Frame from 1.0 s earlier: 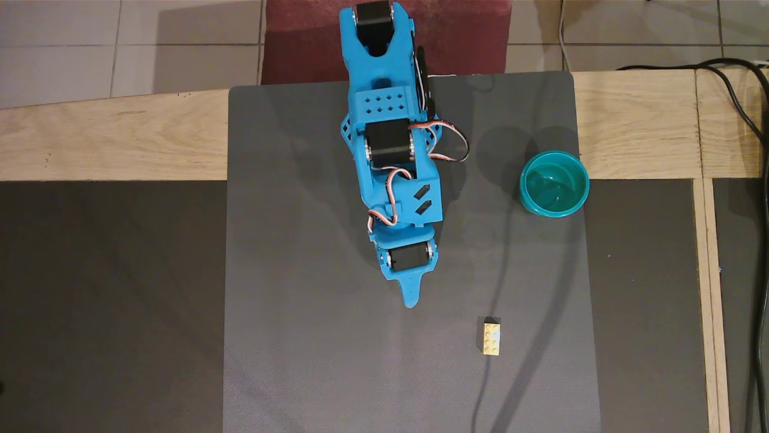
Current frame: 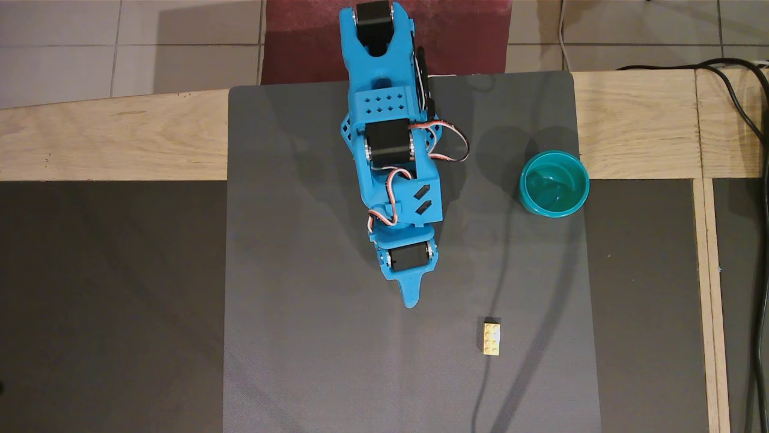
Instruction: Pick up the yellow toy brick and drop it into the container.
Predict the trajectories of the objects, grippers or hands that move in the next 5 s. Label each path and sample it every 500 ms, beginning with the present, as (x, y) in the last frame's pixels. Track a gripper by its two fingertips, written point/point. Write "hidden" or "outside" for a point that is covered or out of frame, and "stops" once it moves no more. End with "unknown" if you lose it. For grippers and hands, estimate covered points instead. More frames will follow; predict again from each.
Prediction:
blue robot gripper: (410, 306)/(410, 302) (410, 306)/(410, 302) (421, 298)/(420, 295) (453, 297)/(448, 293) (476, 332)/(466, 325) (500, 330)/(479, 330) (499, 328)/(475, 333) (493, 330)/(466, 338) (499, 331)/(476, 339) (500, 334)/(483, 338) (500, 334)/(483, 338)

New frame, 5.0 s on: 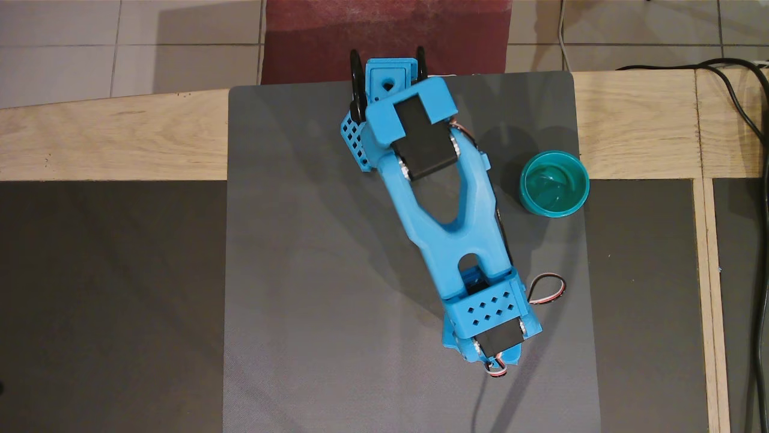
yellow toy brick: hidden hidden (631, 254) (589, 226) (567, 183) (563, 178) (557, 185) (550, 192) stops
blue robot gripper: (500, 334)/(483, 338) (547, 324)/(530, 331) (624, 256)/(603, 262) (599, 214)/(577, 219) (576, 172)/(555, 178) (572, 168)/(552, 174) (547, 217)/(531, 220) (516, 277)/(504, 275) (447, 307)/(438, 305) (396, 312)/(394, 308) (381, 313)/(381, 308)

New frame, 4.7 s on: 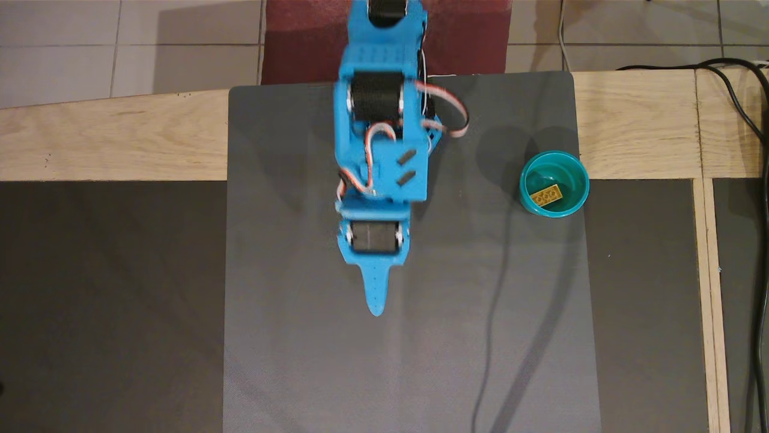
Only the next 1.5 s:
blue robot gripper: (376, 314)/(376, 309) (384, 312)/(384, 307) (393, 310)/(393, 305) (398, 309)/(398, 304)

